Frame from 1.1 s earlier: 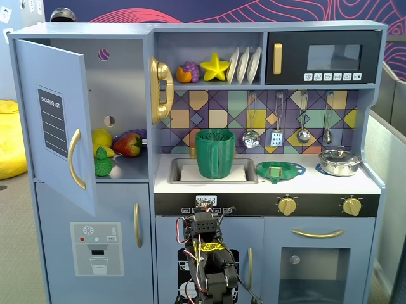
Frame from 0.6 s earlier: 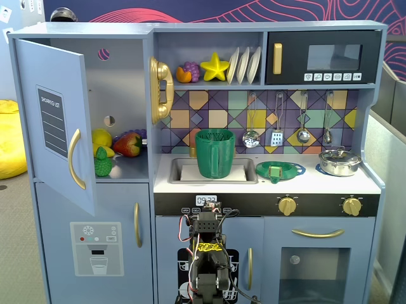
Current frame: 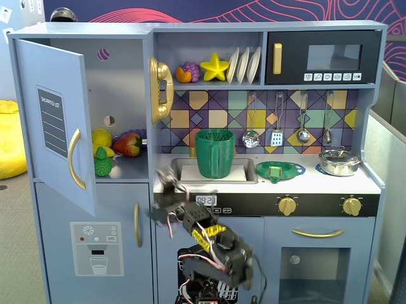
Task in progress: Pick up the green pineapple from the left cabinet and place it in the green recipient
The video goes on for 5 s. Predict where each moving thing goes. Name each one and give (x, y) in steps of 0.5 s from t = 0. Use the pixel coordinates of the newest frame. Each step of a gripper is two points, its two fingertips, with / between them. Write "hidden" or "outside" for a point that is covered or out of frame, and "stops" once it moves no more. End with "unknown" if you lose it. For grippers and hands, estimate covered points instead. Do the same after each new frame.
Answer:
green toy pineapple: (102, 162) (102, 162) (102, 162) (102, 162) (102, 162) (102, 162) (103, 161) (129, 156) (149, 152) hidden hidden
gripper: (152, 202)/(152, 203) (119, 178)/(101, 186) (117, 159)/(99, 167) (111, 151)/(92, 159) (114, 151)/(96, 156) (107, 153)/(89, 159) (102, 150)/(96, 152) (113, 150)/(107, 154) (174, 125)/(168, 127) (217, 92)/(211, 92) (226, 109)/(210, 109)

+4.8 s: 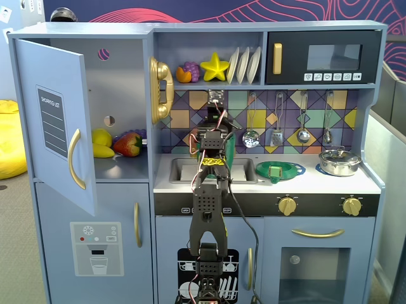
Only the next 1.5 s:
gripper: (223, 106)/(217, 106) (228, 107)/(209, 107) (217, 179)/(201, 180) (211, 271)/(197, 268)

